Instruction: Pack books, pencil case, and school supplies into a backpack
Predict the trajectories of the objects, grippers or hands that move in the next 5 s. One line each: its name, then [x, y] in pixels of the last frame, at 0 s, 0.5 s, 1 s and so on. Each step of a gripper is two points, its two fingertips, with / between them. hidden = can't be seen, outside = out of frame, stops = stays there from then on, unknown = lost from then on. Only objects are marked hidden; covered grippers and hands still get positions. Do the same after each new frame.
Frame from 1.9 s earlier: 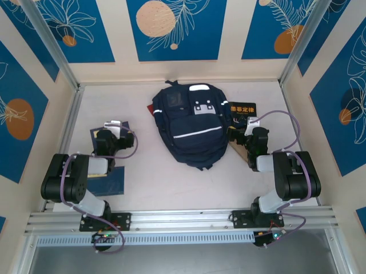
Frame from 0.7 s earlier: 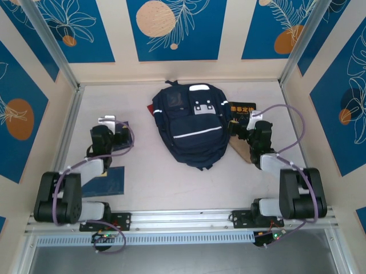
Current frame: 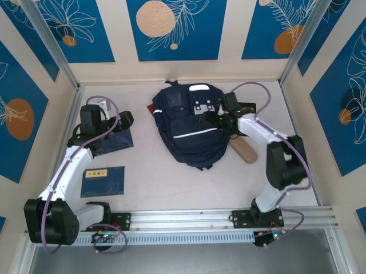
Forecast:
navy backpack: [193, 124] [184, 127] [169, 132] [169, 132] [169, 132] [169, 132] [170, 129] [171, 127] stops
red booklet: [166, 110] [161, 111] [156, 111] stops
left gripper: [132, 116]/[132, 120] [135, 120]/[134, 123] [146, 126]/[144, 130] [173, 147]/[167, 148] [183, 157]/[177, 157] [182, 161]/[177, 159] [180, 152]/[176, 151] [178, 145]/[176, 145] [176, 142]/[174, 141] [175, 138]/[172, 137] [176, 137]/[174, 136]
right gripper: [201, 118]/[205, 123] [177, 126]/[183, 132] [166, 131]/[184, 139] [192, 133]/[207, 142] [204, 134]/[217, 144] [205, 135]/[217, 144] [209, 133]/[216, 139] [211, 131]/[214, 135] [208, 131]/[210, 135] [205, 131]/[206, 134] [202, 136]/[203, 139]

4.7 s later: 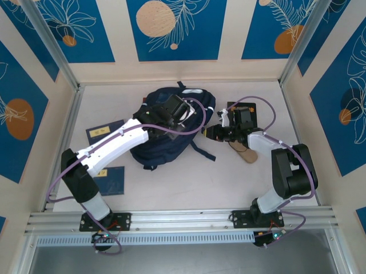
navy backpack: [172, 124] [173, 125] [173, 125] [174, 125] [176, 125] [176, 124] [179, 124] [183, 124] [185, 123] stops
left gripper: [174, 137]/[172, 136] [177, 136]/[175, 135] [181, 136]/[178, 135] [184, 135]/[182, 134] [185, 135]/[183, 134] [186, 132]/[184, 131] [190, 130]/[187, 130] [195, 133]/[191, 134] [190, 142]/[186, 143] [188, 140]/[185, 141] [189, 137]/[187, 137]
right gripper: [204, 131]/[205, 134] [200, 139]/[201, 142] [197, 147]/[198, 150] [193, 154]/[195, 158] [193, 150]/[194, 152] [189, 149]/[190, 152] [197, 146]/[198, 149] [210, 142]/[211, 144] stops

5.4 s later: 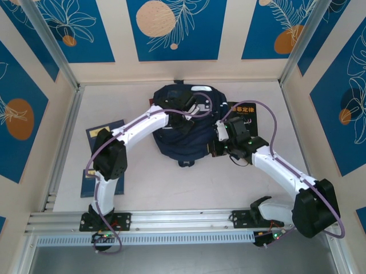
navy backpack: [189, 121] [189, 121] [188, 120] [186, 121] [183, 121] [174, 121] [172, 120] stops
left gripper: [189, 130]/[187, 131] [189, 127]/[186, 128] [190, 126]/[188, 127] [184, 123]/[182, 127] [180, 125]/[177, 130] [181, 143]/[178, 147] [181, 146]/[177, 151] [177, 147]/[175, 151] [175, 148]/[173, 151] stops
right gripper: [208, 147]/[209, 151] [192, 150]/[193, 153] [211, 131]/[224, 144] [206, 130]/[214, 139] [199, 129]/[204, 135] [184, 129]/[190, 135] [180, 129]/[186, 134] [179, 128]/[185, 134] [179, 129]/[185, 135] [180, 130]/[185, 135] [180, 134]/[184, 138]

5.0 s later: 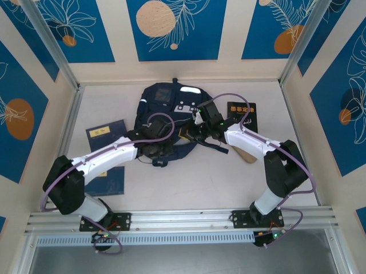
navy backpack: [171, 120] [172, 121] [176, 121] [179, 122] [180, 123] [182, 123] [182, 123] [182, 123] [182, 123] [183, 124] [186, 125]
left gripper: [173, 148]/[172, 151] [170, 147]/[169, 151] [163, 145]/[162, 149] [164, 149]/[163, 152] [168, 154]/[166, 157] [171, 159]/[169, 162] [172, 160]/[170, 162] [173, 159]/[170, 161] [173, 158]/[171, 160] [162, 158]/[160, 160] [170, 154]/[167, 158]
right gripper: [180, 134]/[184, 138] [181, 138]/[185, 142] [193, 137]/[197, 141] [193, 140]/[198, 147] [190, 144]/[197, 154] [187, 148]/[195, 161] [186, 149]/[194, 161] [185, 149]/[193, 160] [185, 150]/[192, 158] [192, 150]/[195, 156] [199, 152]/[201, 156]

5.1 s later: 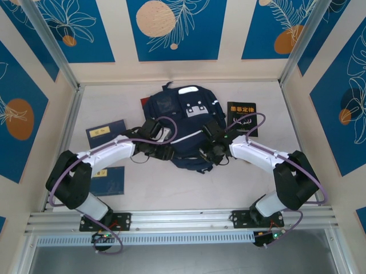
left gripper: [173, 154]/[170, 157] [180, 150]/[170, 156] [179, 151]/[169, 157] [178, 151]/[172, 157] [176, 150]/[168, 157] [176, 151]/[169, 158] [176, 154]/[169, 161] [175, 156]/[171, 162] stops
right gripper: [200, 152]/[202, 156] [201, 152]/[203, 157] [201, 153]/[203, 157] [200, 154]/[202, 158] [199, 154]/[202, 158] [184, 153]/[191, 160] [180, 157]/[182, 163] [180, 158]/[181, 163] [180, 158]/[181, 162] [180, 158]/[181, 163] [184, 158]/[189, 164]

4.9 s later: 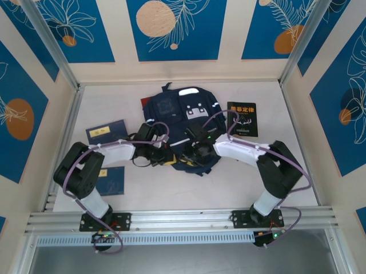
navy book with yellow label: [108, 137] [108, 137] [108, 137] [108, 137] [108, 137] [108, 137] [108, 137] [110, 139] [125, 156] [133, 167] [134, 168]
teal-blue book with yellow label: [103, 182] [103, 182] [103, 182] [103, 182] [103, 182] [103, 182] [103, 182] [103, 182] [102, 184] [102, 188] [102, 189]
left gripper: [175, 158]/[173, 162] [175, 155]/[174, 158] [169, 152]/[168, 155] [161, 150]/[160, 152] [155, 142]/[154, 144] [148, 131]/[142, 136] [134, 123]/[118, 133] [132, 123]/[112, 134] [148, 144]/[126, 150] [158, 154]/[135, 161] [140, 159]/[120, 171]
right gripper: [182, 157]/[185, 163] [194, 160]/[204, 170] [199, 162]/[207, 171] [202, 162]/[207, 169] [202, 163]/[205, 168] [194, 159]/[201, 165] [186, 148]/[202, 156] [184, 142]/[202, 151] [186, 145]/[204, 153] [186, 149]/[203, 155] [164, 149]/[171, 153]

